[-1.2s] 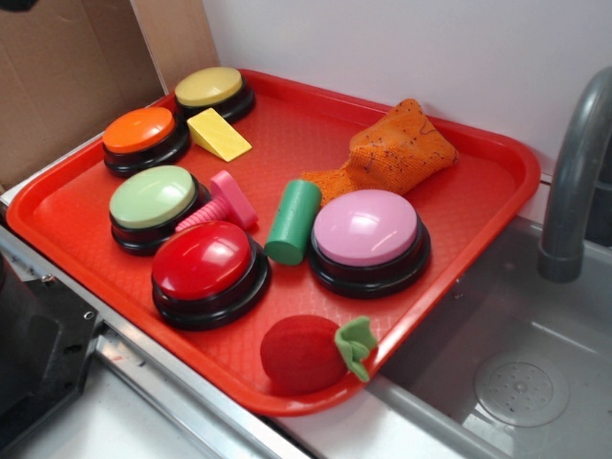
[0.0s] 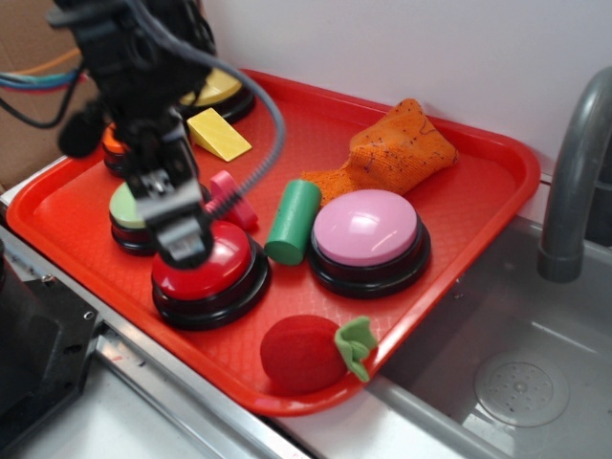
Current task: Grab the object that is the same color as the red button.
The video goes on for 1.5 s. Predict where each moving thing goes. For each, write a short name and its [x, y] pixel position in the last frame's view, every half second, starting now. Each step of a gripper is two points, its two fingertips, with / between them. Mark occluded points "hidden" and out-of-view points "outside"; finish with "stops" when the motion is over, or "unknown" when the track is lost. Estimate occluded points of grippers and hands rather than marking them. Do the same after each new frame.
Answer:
robot's right gripper: [194, 195]/[202, 248] [263, 300]/[274, 368] [273, 335]/[291, 400] [287, 360]/[299, 397]

